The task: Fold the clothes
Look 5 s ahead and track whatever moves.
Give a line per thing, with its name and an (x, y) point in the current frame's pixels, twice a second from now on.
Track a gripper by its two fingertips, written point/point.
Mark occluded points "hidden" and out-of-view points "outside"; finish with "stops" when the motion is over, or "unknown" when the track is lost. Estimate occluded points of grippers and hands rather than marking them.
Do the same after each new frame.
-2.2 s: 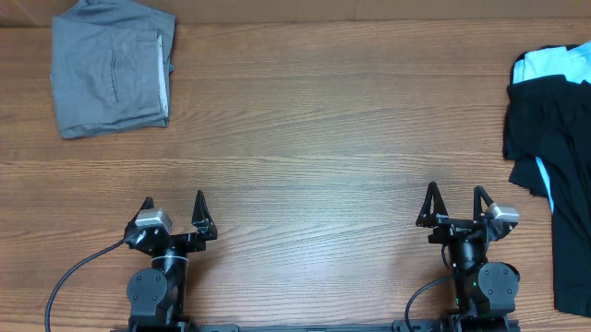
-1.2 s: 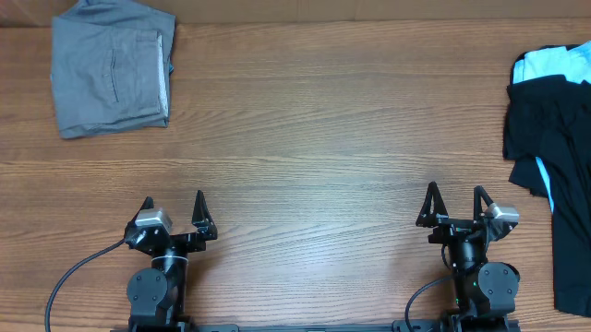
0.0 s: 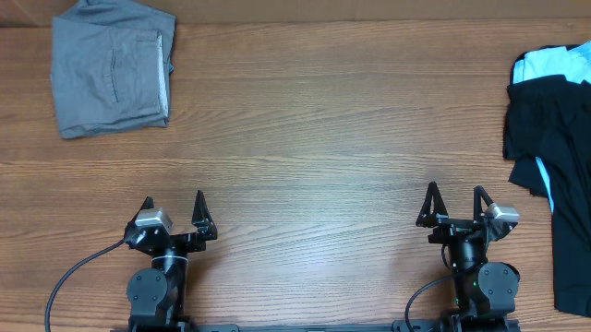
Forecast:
black t-shirt: (563, 166) (563, 166) (563, 166) (563, 166) (563, 166) (563, 166) (563, 166) (563, 166) (506, 158) (435, 148) (374, 140)
robot's right gripper: (432, 184)/(476, 189) (403, 196)/(425, 192) (432, 169)/(462, 164) (492, 60)/(540, 88) (512, 95)/(555, 115) (517, 105)/(558, 121) (521, 115)/(537, 121) (528, 120)/(528, 120) (542, 60)/(542, 60) (413, 28)/(413, 28) (247, 113)/(251, 112)

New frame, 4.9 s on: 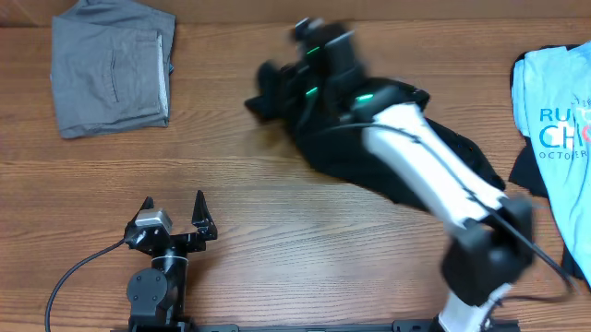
black t-shirt: (379, 140) (360, 141) (360, 141) (360, 141) (360, 141) (360, 141) (360, 141) (358, 140) (356, 140) stops
robot's left gripper: (152, 199)/(199, 193) (152, 199)/(199, 193) (152, 199)/(199, 193) (172, 198)/(212, 194) (180, 198)/(218, 196) (189, 212)/(225, 204) (191, 218)/(227, 209) (191, 218)/(227, 209) (205, 194)/(238, 194) (195, 173)/(234, 162) (198, 171)/(235, 158)
robot's right gripper: (269, 88)/(269, 88) (254, 115)/(296, 111) (380, 127)/(427, 143) (388, 191)/(419, 204) (377, 206)/(405, 220) (378, 192)/(403, 205) (384, 185)/(401, 194) (394, 194)/(394, 194) (391, 191)/(391, 191) (392, 186)/(392, 186) (392, 186)/(392, 186)

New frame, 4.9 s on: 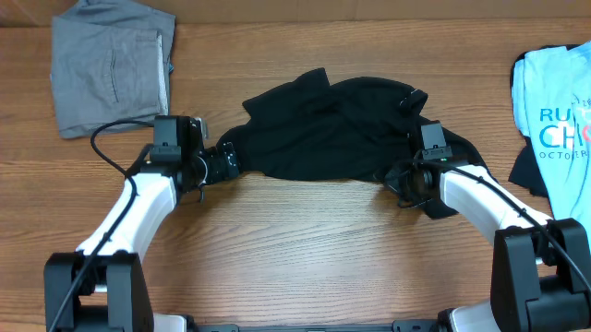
black t-shirt: (354, 138) (354, 138) (354, 138) (354, 138) (349, 140) (331, 181) (300, 221) (303, 148) (323, 79) (331, 159) (331, 159)
robot's left gripper: (203, 173)/(240, 160) (183, 186)/(222, 172) (196, 182)/(211, 176) (203, 179)/(203, 179) (201, 163)/(202, 163) (166, 163)/(166, 163) (100, 187)/(100, 187) (161, 74)/(161, 73) (151, 65)/(151, 65) (225, 170)/(225, 170) (232, 173)/(232, 173)
robot's right gripper: (392, 186)/(393, 186) (392, 186)/(392, 186) (392, 185)/(392, 186) (392, 185)/(393, 185) (400, 189)/(400, 189) (444, 182)/(444, 182) (492, 167)/(492, 167) (418, 77)/(418, 77) (443, 64)/(462, 75) (397, 164)/(428, 180) (389, 208)/(413, 218)

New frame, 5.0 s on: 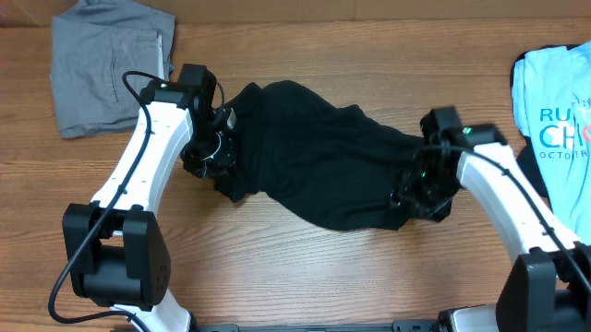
black t-shirt: (331, 159) (331, 159) (331, 159) (331, 159) (331, 159) (328, 155) (332, 162) (330, 198) (323, 202) (297, 81) (301, 102)
robot's left gripper: (232, 173)/(232, 173) (232, 173)/(232, 173) (232, 173)/(232, 173) (232, 173)/(232, 173) (232, 173)/(232, 173) (228, 170)/(229, 170) (198, 146)/(198, 146) (59, 239)/(59, 239) (131, 87)/(131, 87) outside (176, 79)/(176, 79)
robot's right gripper: (389, 208)/(413, 218) (381, 209)/(401, 219) (386, 208)/(397, 214) (388, 217)/(396, 221) (394, 218)/(394, 218) (413, 199)/(413, 199) (468, 191)/(468, 191) (566, 191)/(566, 191) (501, 71)/(501, 71) (538, 1)/(538, 1) (481, 86)/(481, 87)

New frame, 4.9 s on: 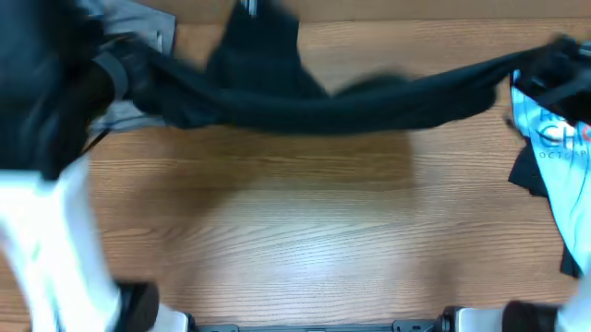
black t-shirt: (305, 85) (296, 142) (303, 157) (304, 176) (303, 187) (304, 189) (307, 185) (310, 182) (312, 177) stops
robot's left gripper: (138, 59)/(138, 59) (207, 152)/(207, 152) (201, 174)/(201, 174) (200, 250)/(201, 250) (201, 271)/(201, 271) (207, 249)/(207, 249) (211, 219)/(211, 219) (217, 192)/(217, 192) (206, 180)/(206, 180) (199, 171)/(206, 169) (182, 178)/(228, 167)
robot's right gripper: (514, 64)/(515, 64) (446, 158)/(446, 158) (465, 192)/(465, 192) (469, 224)/(469, 224) (458, 267)/(458, 267) (455, 252)/(455, 252) (446, 246)/(447, 247) (442, 231)/(442, 232) (445, 210)/(445, 210) (443, 209)/(443, 209) (430, 185)/(463, 220)

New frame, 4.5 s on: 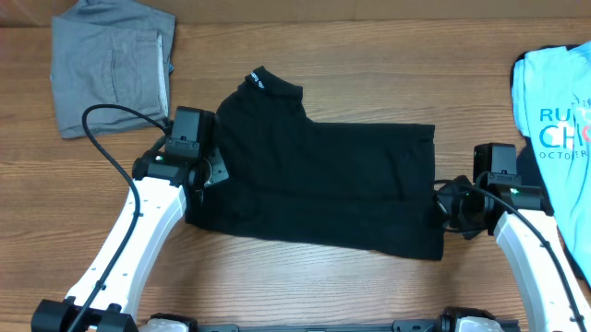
robot's left gripper: (199, 171)/(206, 169) (182, 178)/(228, 167) (215, 218)/(253, 207) (229, 217)/(255, 207) (243, 207)/(244, 207) (248, 190)/(248, 190) (231, 184)/(269, 171) (196, 197)/(235, 180) (214, 208)/(223, 204) (209, 216)/(214, 213) (194, 226)/(195, 225)
robot's right gripper: (443, 209)/(443, 209) (430, 185)/(463, 220) (420, 175)/(453, 207) (421, 176)/(455, 207) (423, 176)/(457, 208) (423, 173)/(458, 205) (424, 173)/(458, 204) (423, 207)/(438, 220) (415, 233)/(420, 238) (417, 239)/(417, 239) (426, 246)/(426, 246)

